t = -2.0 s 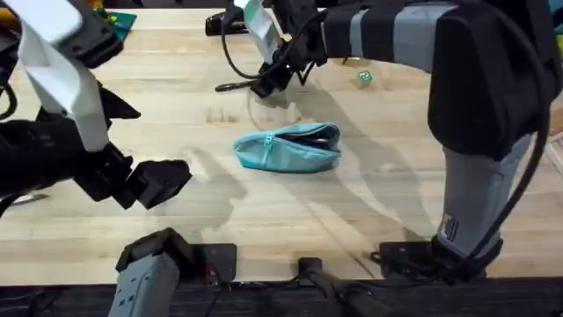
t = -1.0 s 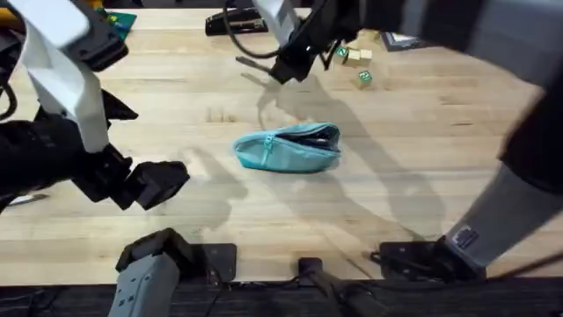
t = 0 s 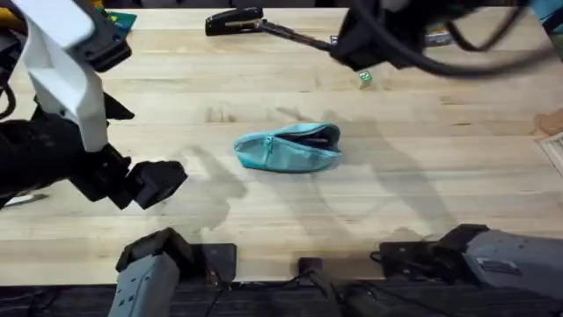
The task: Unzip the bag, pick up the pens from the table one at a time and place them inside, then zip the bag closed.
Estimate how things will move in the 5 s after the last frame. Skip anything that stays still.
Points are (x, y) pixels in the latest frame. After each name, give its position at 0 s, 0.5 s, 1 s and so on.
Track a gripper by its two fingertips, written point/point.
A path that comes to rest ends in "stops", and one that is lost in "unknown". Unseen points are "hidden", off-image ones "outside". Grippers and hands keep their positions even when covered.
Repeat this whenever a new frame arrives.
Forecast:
black pen: (316, 43) (356, 113) (362, 142) (343, 142) (320, 140) hidden hidden hidden hidden hidden hidden
robot's left gripper: (137, 116)/(181, 158) (137, 116)/(181, 158) (137, 116)/(181, 158) (138, 118)/(181, 159) (138, 118)/(181, 159) (138, 118)/(181, 159) (138, 118)/(181, 159) (138, 118)/(181, 159) (138, 118)/(181, 159) (154, 108)/(183, 158) (193, 104)/(202, 150)
robot's right gripper: (332, 50)/(333, 49) (374, 125)/(374, 125) (384, 161)/(384, 160) (363, 141)/(363, 140) (337, 143)/(337, 143) (317, 141)/(317, 141) (292, 150)/(292, 150) (293, 170)/(287, 128) (291, 162)/(292, 116) (288, 145)/(314, 101) (283, 127)/(325, 109)

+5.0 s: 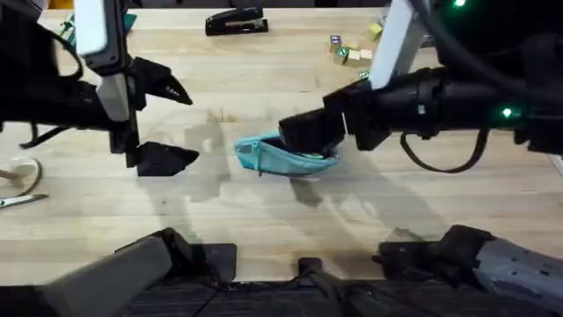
robot's left gripper: (193, 104)/(202, 150) (211, 114)/(210, 155) stops
robot's right gripper: (283, 127)/(325, 109) (265, 138)/(311, 136) (238, 157)/(289, 158) (230, 155)/(278, 159) (227, 149)/(270, 155) (232, 135)/(272, 141) (246, 134)/(260, 137) (251, 135)/(254, 136) (251, 135)/(255, 136) (253, 135)/(254, 135) (254, 128)/(254, 128)

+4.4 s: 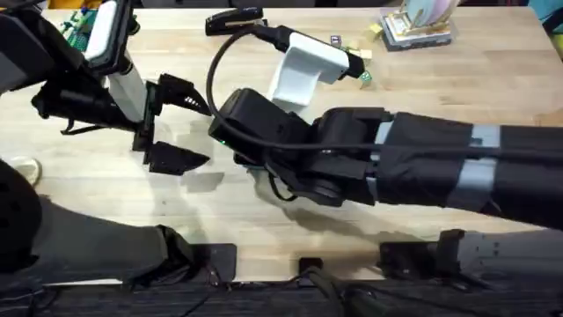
robot's left gripper: (212, 114)/(212, 155) (212, 114)/(212, 155) (214, 111)/(215, 152) (227, 109)/(226, 151) (244, 103)/(245, 142) (250, 106)/(253, 141) (256, 109)/(258, 144) (256, 127)/(256, 128) stops
robot's right gripper: (252, 136)/(254, 136) (254, 128)/(254, 129) (254, 126)/(254, 126) (259, 115)/(259, 115) (259, 115)/(260, 115) (260, 115)/(260, 116) (260, 115)/(260, 116) (260, 115)/(260, 115) (289, 115)/(289, 115) (361, 106)/(361, 106) (411, 114)/(411, 114)

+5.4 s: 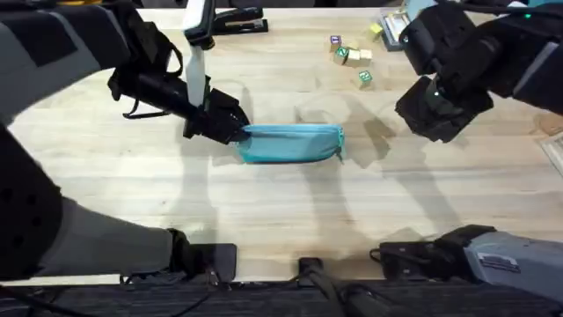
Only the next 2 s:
robot's left gripper: (253, 132)/(253, 132) (253, 131)/(253, 131) (253, 114)/(255, 148) (254, 111)/(255, 146) (224, 68)/(240, 117)
robot's right gripper: (421, 127)/(421, 127) (429, 92)/(449, 105) (444, 69)/(502, 92) (462, 68)/(529, 84) (451, 74)/(519, 82)

